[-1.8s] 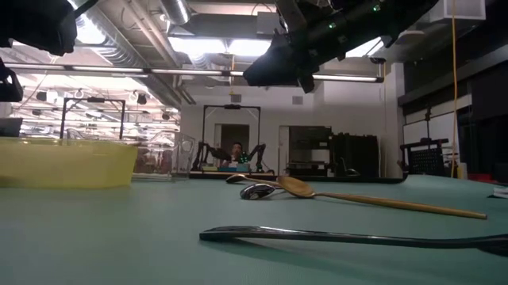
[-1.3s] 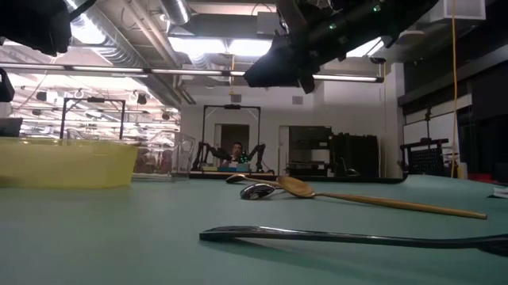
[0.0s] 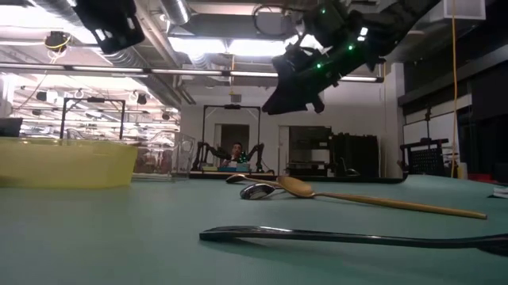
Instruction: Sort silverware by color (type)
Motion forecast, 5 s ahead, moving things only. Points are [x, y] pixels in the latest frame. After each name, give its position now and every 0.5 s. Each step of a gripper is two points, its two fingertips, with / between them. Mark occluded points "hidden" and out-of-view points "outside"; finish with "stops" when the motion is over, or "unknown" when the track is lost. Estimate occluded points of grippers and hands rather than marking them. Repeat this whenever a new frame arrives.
gold spoon: [265, 182] [265, 182] [265, 182] [265, 182] [267, 182] [269, 182] [272, 180] [275, 178] [275, 169] [270, 128] [282, 90]
robot's left gripper: [124, 29]/[116, 13] [150, 45]/[146, 32] [156, 49]/[153, 36] [156, 49]/[153, 37] [156, 49]/[153, 37] [156, 49]/[153, 37] [156, 50]/[154, 37] [161, 53]/[159, 42] stops
robot's right gripper: [264, 109]/[268, 112] [262, 99]/[266, 103] [242, 106]/[247, 109] [244, 156]/[249, 157] [250, 175]/[255, 175] [258, 186]/[262, 186] [260, 187]/[261, 187] [263, 184]/[263, 184] [281, 173]/[281, 173] [271, 126]/[271, 126] [290, 90]/[290, 90]

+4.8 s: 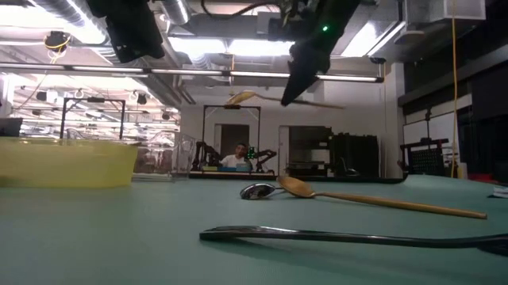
gold spoon: [276, 101] [291, 74] [291, 53] [277, 52] [266, 46] [255, 38] [244, 31] [231, 18] [225, 12] [223, 11] [220, 10]
robot's left gripper: [161, 55]/[159, 44] [163, 56]/[161, 46] [172, 61]/[172, 53] [188, 77]/[188, 70] [199, 84]/[201, 77] [224, 45]/[224, 34] [230, 24]/[229, 12] [229, 23]/[229, 11] [228, 22]/[228, 10] [227, 18]/[226, 5] [225, 15]/[225, 1]
robot's right gripper: [284, 104]/[284, 104] [293, 76]/[293, 76] [296, 57]/[296, 57] [289, 55]/[289, 55] [283, 59]/[283, 59] [270, 47]/[270, 47] [256, 34]/[255, 34] [242, 17]/[242, 17] [239, 17]/[239, 17] [236, 15]/[236, 15] [233, 13]/[233, 13]

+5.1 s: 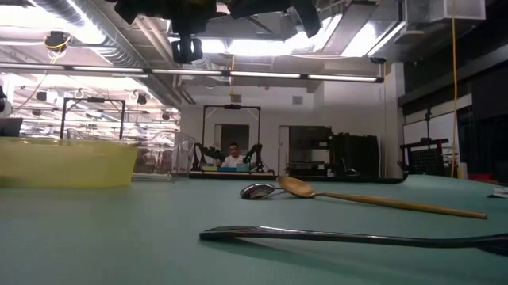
gold spoon: [220, 9] [220, 9] [224, 15] [227, 21] [231, 26] [206, 70] [180, 98] [152, 107] [126, 114] [99, 123] [78, 137]
robot's left gripper: [224, 13]/outside [224, 9]/outside [226, 4]/[226, 1] [228, 7]/[228, 5] [237, 31]/[237, 30] [218, 80]/[218, 79] [181, 109]/[181, 109] [156, 113]/[156, 113] [125, 116]/[126, 116] [97, 129]/[98, 130] [70, 145]/[71, 146]
robot's right gripper: [233, 13]/[233, 13] [233, 13]/[233, 13] [233, 13]/[232, 12] [233, 14]/[232, 10] [239, 21]/[236, 13] [254, 33]/[251, 26] [271, 56]/[268, 50] [273, 79]/[271, 75] stops

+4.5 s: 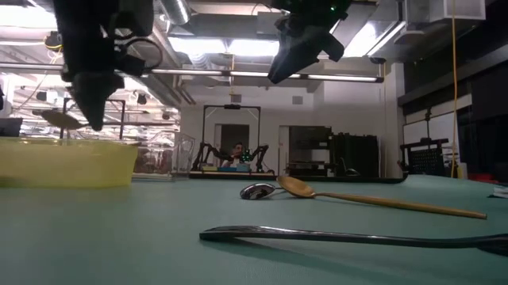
gold spoon: [99, 123] [78, 137] [55, 150] [43, 162] [41, 168] stops
robot's left gripper: [97, 129]/[98, 130] [70, 145]/[71, 146] [47, 151]/[47, 152] [27, 161]/[27, 163] [30, 161]/[29, 164] [35, 148]/[35, 151] [68, 127]/[69, 129] [146, 116]/[147, 116] [172, 105]/[172, 104] stops
robot's right gripper: [273, 82]/[271, 79] [273, 82]/[271, 79] [273, 82]/[271, 79] [273, 82]/[271, 79] [273, 82]/[271, 79] [273, 82]/[271, 79] [273, 82]/[271, 79] [280, 87]/[279, 86] [293, 80]/[293, 83] [326, 68]/[329, 74] [355, 124]/[359, 128]

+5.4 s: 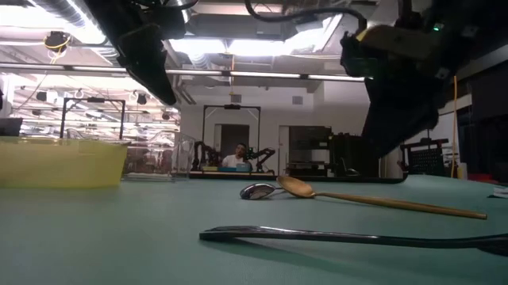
gold spoon: [370, 200] [370, 200] [370, 200] [364, 200] [362, 199] [351, 198] [329, 186] [304, 168] [278, 151] [235, 91] [227, 79]
robot's left gripper: [173, 104]/[174, 103] [174, 103]/[175, 103] [175, 102]/[176, 102] [175, 102]/[176, 102] [177, 102]/[178, 101] [177, 102]/[178, 101] [177, 101]/[178, 101] [182, 98]/[183, 98] [199, 85]/[201, 82] [198, 78]/[200, 73] [207, 57]/[209, 49]
robot's right gripper: [358, 159]/[362, 161] [337, 167]/[340, 169] [336, 195]/[340, 194] [338, 203]/[340, 203] [340, 204]/[340, 204] [338, 203]/[338, 203] [324, 194]/[324, 194] [319, 191]/[319, 191] [294, 166]/[294, 166] [245, 95]/[245, 95] [238, 82]/[238, 82]

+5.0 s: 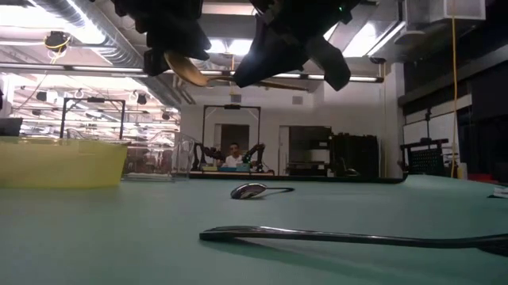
gold spoon: [227, 79] [227, 79] [227, 79] [226, 79] [226, 79] [226, 80] [226, 80] [225, 80] [225, 79] [164, 71] [115, 65]
robot's left gripper: [207, 57]/[209, 49] [220, 75]/[222, 67] [221, 79]/[223, 71] [223, 83]/[226, 76] [226, 79]/[229, 71] [228, 98]/[230, 90] [231, 93]/[232, 91] [231, 93]/[232, 92] [228, 89]/[228, 89] [171, 69]/[171, 68] [112, 81]/[112, 81]
robot's right gripper: [238, 82]/[238, 82] [238, 81]/[238, 81] [238, 81]/[238, 81] [238, 81]/[238, 81] [238, 81]/[238, 81] [238, 81]/[238, 81] [238, 81]/[238, 81] [238, 82]/[237, 80] [246, 73]/[242, 65] [253, 54]/[250, 47] [259, 60]/[255, 53]

